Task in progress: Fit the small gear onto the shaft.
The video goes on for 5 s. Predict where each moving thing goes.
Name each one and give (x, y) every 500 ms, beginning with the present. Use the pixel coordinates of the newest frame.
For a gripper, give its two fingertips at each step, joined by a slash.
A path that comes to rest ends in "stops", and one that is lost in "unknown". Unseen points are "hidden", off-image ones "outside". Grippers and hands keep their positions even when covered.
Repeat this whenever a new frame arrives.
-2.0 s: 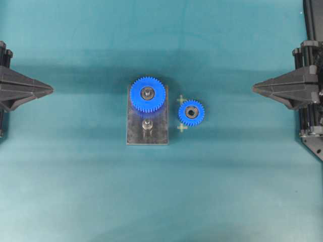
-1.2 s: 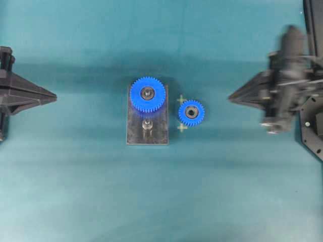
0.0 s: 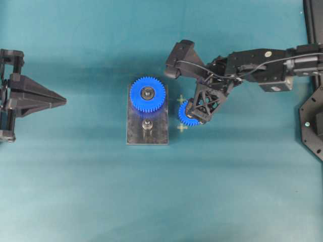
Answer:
small blue gear: (191, 112) (191, 112) (191, 112) (187, 112) (170, 114) (150, 119) (148, 120) stops
robot's left gripper: (60, 101)/(60, 102) (60, 102)/(60, 103) (60, 102)/(59, 103) (53, 100)/(52, 101) (55, 101)/(55, 103) stops
robot's right gripper: (192, 114)/(204, 90) (192, 112)/(203, 89) (193, 113)/(201, 97) (190, 110)/(194, 100) (169, 109)/(173, 98) (150, 116)/(154, 105) (150, 119)/(155, 108) (148, 119)/(152, 108) (147, 121)/(153, 106) (141, 117)/(146, 104) (145, 112)/(145, 111)

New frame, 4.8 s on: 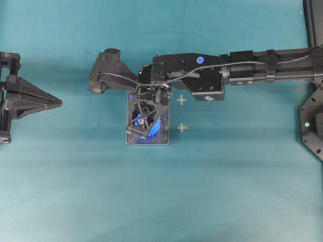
robot's right gripper: (144, 113)/(144, 111) (148, 111)/(149, 110) (157, 119)/(157, 119) (144, 109)/(144, 109) (150, 107)/(150, 107) (167, 122)/(167, 122) (154, 112)/(154, 112) (149, 106)/(149, 105) (167, 128)/(167, 128) (144, 112)/(144, 111) (162, 121)/(162, 121)

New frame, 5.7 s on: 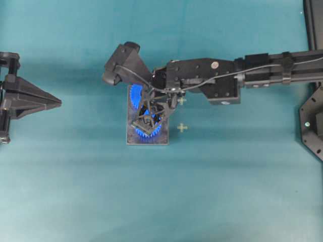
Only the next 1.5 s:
robot's right gripper: (153, 108)/(153, 108) (162, 125)/(162, 125) (166, 118)/(167, 118) (178, 113)/(178, 113)

